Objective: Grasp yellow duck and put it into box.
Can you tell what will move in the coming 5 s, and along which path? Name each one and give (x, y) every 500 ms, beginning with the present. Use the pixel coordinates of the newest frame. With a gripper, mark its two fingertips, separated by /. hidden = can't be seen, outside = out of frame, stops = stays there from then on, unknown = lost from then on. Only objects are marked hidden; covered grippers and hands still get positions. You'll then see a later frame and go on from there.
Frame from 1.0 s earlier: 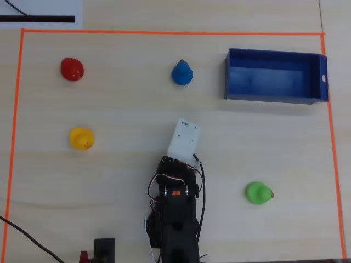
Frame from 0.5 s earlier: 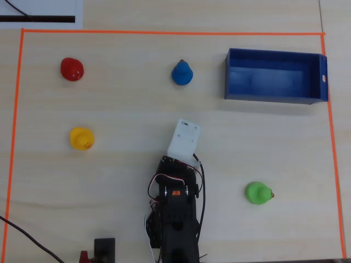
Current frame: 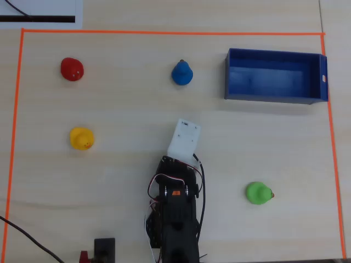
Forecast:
yellow rubber duck: (82, 138) (82, 138) (82, 138) (82, 138) (82, 138) (82, 138) (82, 138) (82, 138) (81, 138) (80, 136) (105, 105)
gripper: (174, 163)/(173, 162) (174, 163)/(173, 162) (174, 162)/(174, 162) (164, 151)/(130, 141) (123, 154)/(83, 143) (103, 148)/(63, 135) (105, 149)/(69, 135) (100, 155)/(68, 142) (92, 151)/(60, 139) (91, 141)/(63, 128) (103, 134)/(99, 132)

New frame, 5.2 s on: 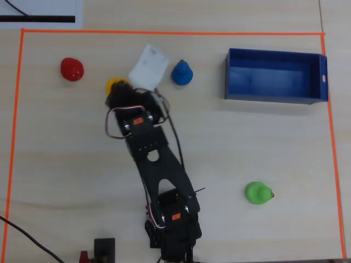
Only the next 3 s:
yellow rubber duck: (118, 90) (174, 86) (231, 81) (241, 82) stops
gripper: (126, 92)/(122, 89) (263, 84)/(262, 81) (250, 82)/(242, 69) (225, 97)/(225, 96) (171, 164)/(171, 164) (172, 162)/(166, 160) (172, 162)/(166, 160)

